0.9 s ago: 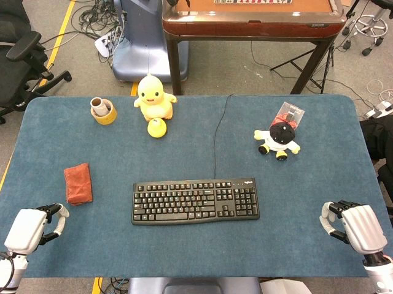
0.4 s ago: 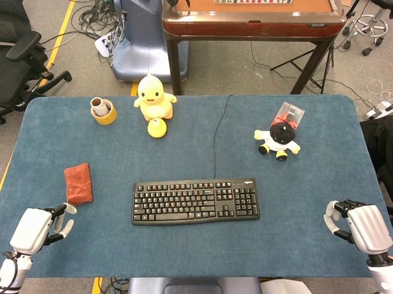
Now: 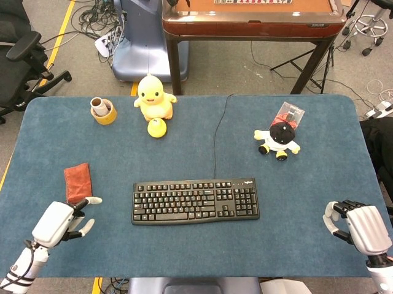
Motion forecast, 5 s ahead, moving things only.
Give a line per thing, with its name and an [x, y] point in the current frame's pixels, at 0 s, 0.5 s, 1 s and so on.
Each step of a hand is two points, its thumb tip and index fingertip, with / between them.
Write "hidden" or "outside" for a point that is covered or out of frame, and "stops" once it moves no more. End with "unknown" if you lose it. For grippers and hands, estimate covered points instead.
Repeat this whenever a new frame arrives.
left hand: [93, 220]/[101, 201] [119, 210]/[131, 191] [126, 204]/[140, 188] [132, 206]/[145, 192] [135, 207]/[147, 195] [133, 207]/[144, 195] [130, 207]/[141, 196] [130, 207]/[141, 196] [128, 206]/[139, 194] [110, 205]/[121, 191] [88, 209]/[95, 196]

